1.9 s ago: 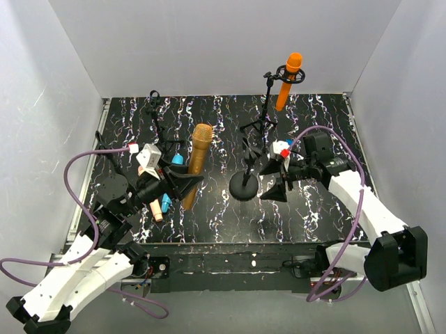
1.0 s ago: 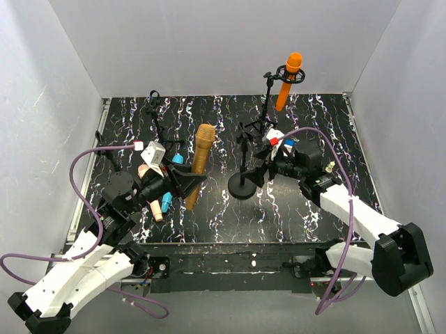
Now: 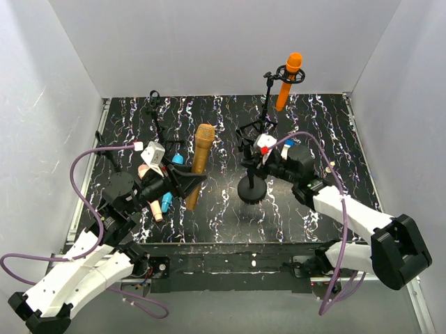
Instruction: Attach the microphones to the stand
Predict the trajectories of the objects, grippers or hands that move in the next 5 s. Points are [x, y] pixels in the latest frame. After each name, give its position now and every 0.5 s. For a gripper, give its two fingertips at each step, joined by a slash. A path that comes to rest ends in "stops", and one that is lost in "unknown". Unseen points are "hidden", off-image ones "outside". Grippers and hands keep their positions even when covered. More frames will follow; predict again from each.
gold microphone: [199, 165] [199, 166] [197, 167] [199, 168] [201, 170] [200, 171] [199, 173] [196, 173] [197, 173] [214, 167] [220, 162]
black round-base microphone stand: [250, 174] [258, 184] [261, 184] [261, 184] [261, 184] [261, 184] [261, 185] [258, 186] [255, 187] [252, 191] [253, 197]
left gripper: [206, 177]/[201, 170] [206, 178]/[200, 171] [205, 180]/[199, 173] [206, 181]/[199, 174] [207, 183]/[201, 176] [206, 184]/[201, 176] [206, 185]/[200, 178] [204, 186]/[197, 179] [204, 186]/[198, 179] [219, 180]/[214, 172] [226, 174]/[220, 166]
right gripper: [241, 164]/[247, 156] [249, 180]/[253, 168] [258, 188]/[258, 172] [269, 187]/[273, 166] [275, 182]/[284, 162] [269, 164]/[278, 151] [261, 170]/[264, 154] [258, 171]/[260, 157] [255, 172]/[257, 159] [256, 171]/[257, 157] [257, 178]/[257, 163]

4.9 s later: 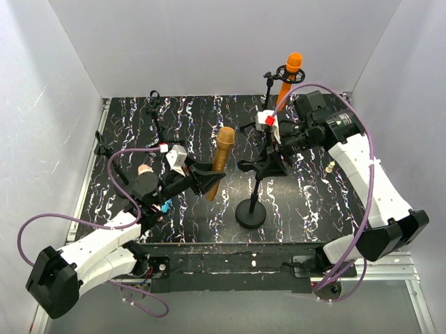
gold microphone: [220, 161] [221, 163] [217, 152] [243, 125] [258, 116] [257, 110] [257, 103] [266, 110] [267, 119] stops
left gripper: [226, 174]/[220, 166] [226, 175]/[221, 168] [224, 166]/[219, 158] [251, 140]/[244, 133] [267, 130]/[260, 123] [268, 125]/[260, 118] [272, 119]/[262, 114] [277, 122]/[269, 117] [264, 113]/[246, 101] [273, 123]/[262, 112] [278, 119]/[267, 109]
right gripper: [256, 177]/[257, 162] [259, 184]/[256, 168] [260, 180]/[259, 158] [256, 158]/[259, 142] [252, 145]/[257, 134] [254, 147]/[260, 135] [261, 154]/[266, 138] [263, 148]/[268, 138] [266, 156]/[272, 145] stops

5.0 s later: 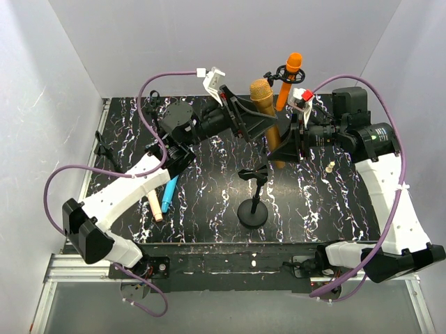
gold microphone: [268, 122] [268, 122] [240, 128] [188, 138] [192, 146] [197, 155] [216, 157] [233, 163] [238, 168] stops
left gripper: [278, 119]/[267, 109] [279, 120]/[268, 110] [254, 129]/[241, 118] [204, 142]/[189, 134] [208, 150]/[193, 142] [212, 158]/[198, 149] [228, 160]/[217, 151] [244, 166]/[234, 157] [249, 172]/[239, 163] [251, 171]/[241, 162] [244, 175]/[232, 157]
right gripper: [268, 157]/[274, 147] [268, 157]/[275, 147] [270, 170]/[274, 147] [273, 183]/[270, 156] [267, 185]/[265, 161] [261, 188]/[259, 165] [258, 183]/[260, 171] [258, 183]/[260, 171] [259, 186]/[260, 171] [261, 191]/[261, 169] [268, 199]/[267, 174]

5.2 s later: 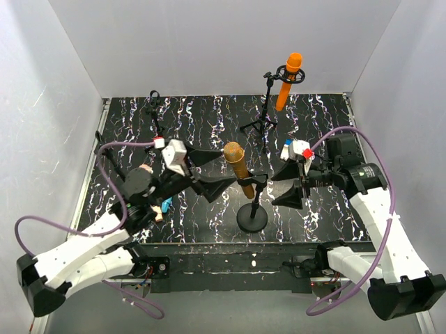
gold microphone: [239, 169] [239, 169] [239, 169] [244, 159] [280, 121] [317, 81] [324, 61] [320, 65] [326, 71] [331, 73] [330, 74]
black round-base microphone stand: [254, 203] [254, 203] [254, 203] [260, 202] [287, 171] [313, 134] [319, 113] [314, 114] [315, 120] stops
left gripper: [236, 180]/[224, 152] [207, 190]/[189, 172] [200, 194]/[181, 183] [200, 194]/[181, 184] [196, 196]/[176, 185] [193, 197]/[173, 186] [200, 194]/[180, 184] [206, 192]/[186, 183] [203, 193]/[184, 183] [200, 196]/[181, 185] [211, 194]/[197, 179]
right gripper: [272, 203]/[271, 179] [263, 204]/[264, 183] [257, 197]/[259, 183] [260, 186]/[263, 176] [289, 152]/[293, 143] [317, 114]/[323, 106] [321, 93]/[327, 86] [317, 95]/[322, 89] [316, 106]/[322, 98] [321, 119]/[326, 106] [307, 149]/[316, 135]

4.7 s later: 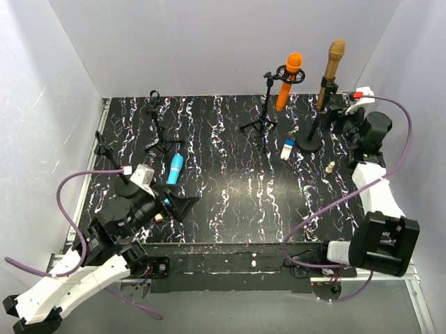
blue microphone: [171, 182] [171, 182] [171, 182] [171, 182] [173, 183] [181, 183] [189, 184] [192, 187] stops
left gripper: [199, 198]/[180, 186] [218, 191]/[208, 174] [205, 190]/[207, 165] [197, 185]/[199, 162] [192, 189]/[195, 170] [191, 185]/[192, 170] [193, 185]/[194, 170] [199, 184]/[199, 169] [183, 142]/[177, 116] [173, 132]/[167, 105] [172, 142]/[168, 120]
right gripper: [324, 125]/[328, 110] [296, 164]/[308, 151] [289, 183]/[300, 170] stops

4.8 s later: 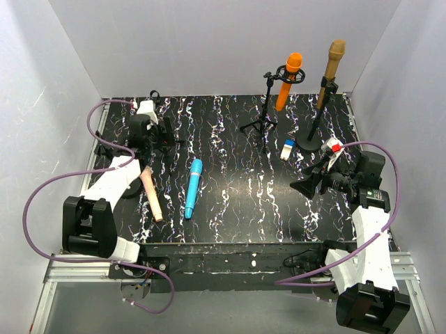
blue microphone: [193, 188] [193, 188] [193, 188] [193, 188] [193, 188] [193, 188] [193, 188] [193, 188] [193, 188] [193, 188] [196, 179]
black tripod microphone stand: [160, 130] [161, 128] [164, 124] [201, 132] [250, 161] [254, 175] stops
left gripper: [174, 143]/[169, 119] [169, 139]/[165, 122] [167, 132]/[164, 122] [203, 134]/[200, 126] [254, 157]/[251, 149] [261, 174]/[258, 166] [256, 186]/[255, 170] [235, 186]/[234, 164] [209, 180]/[206, 155] [206, 180]/[207, 160] [204, 174]/[206, 153]

